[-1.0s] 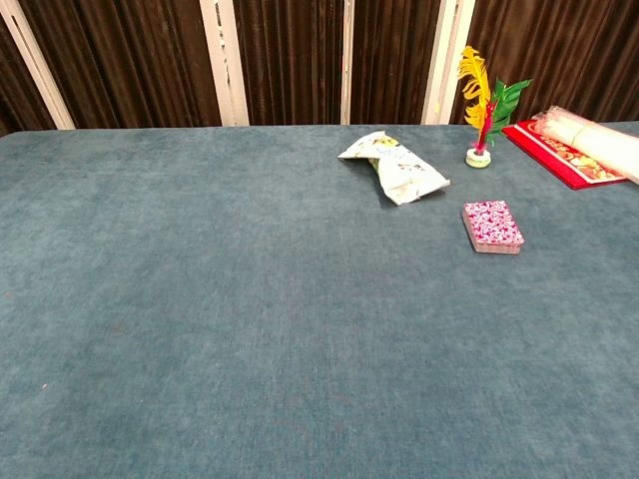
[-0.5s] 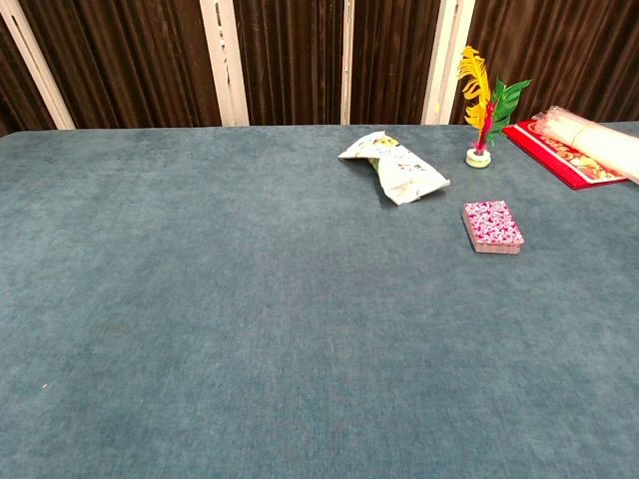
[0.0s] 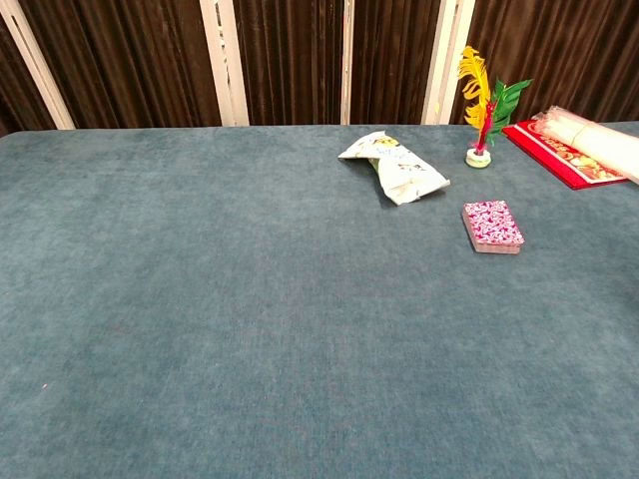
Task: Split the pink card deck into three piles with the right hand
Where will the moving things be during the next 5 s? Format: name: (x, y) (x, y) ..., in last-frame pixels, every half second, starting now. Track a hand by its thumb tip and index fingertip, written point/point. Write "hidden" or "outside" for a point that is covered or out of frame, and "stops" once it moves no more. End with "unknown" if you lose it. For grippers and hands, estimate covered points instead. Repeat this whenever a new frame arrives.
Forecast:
pink card stack: (492, 223) (492, 223) (492, 223) (492, 223) (492, 223) (496, 229) (498, 220) (556, 220) (553, 243) stops
pink card stack: (492, 228) (492, 228) (492, 228) (492, 228) (492, 228) (493, 233) (495, 225) (552, 226) (549, 249) (549, 254) (549, 254)
right robot hand: outside (573, 222)/(532, 126) (513, 234)/(477, 157) (497, 258)/(462, 187) (493, 256)/(465, 198) (489, 254)/(471, 208) (489, 246)/(472, 199) (547, 249)/(526, 197) (544, 271)/(522, 220) (549, 268)/(522, 213) (556, 277)/(526, 214)

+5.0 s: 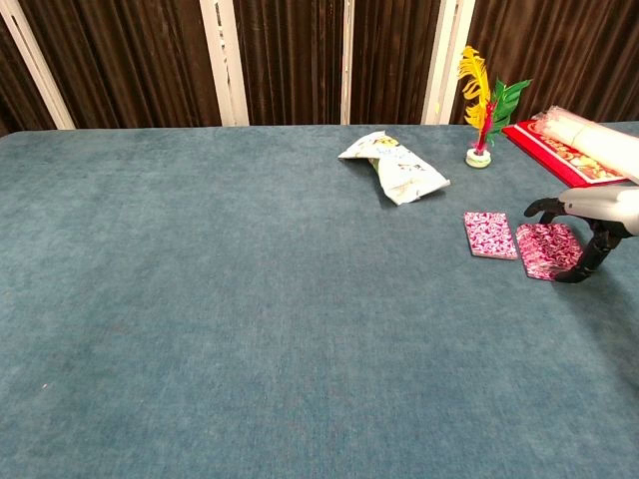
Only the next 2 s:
pink card stack: (556, 247) (547, 242) (522, 226) (446, 242) (448, 279)
right robot hand: (556, 277)/(526, 214) (543, 266)/(522, 219) (519, 251)/(498, 201) (448, 272)/(421, 216) (457, 315)/(421, 237)

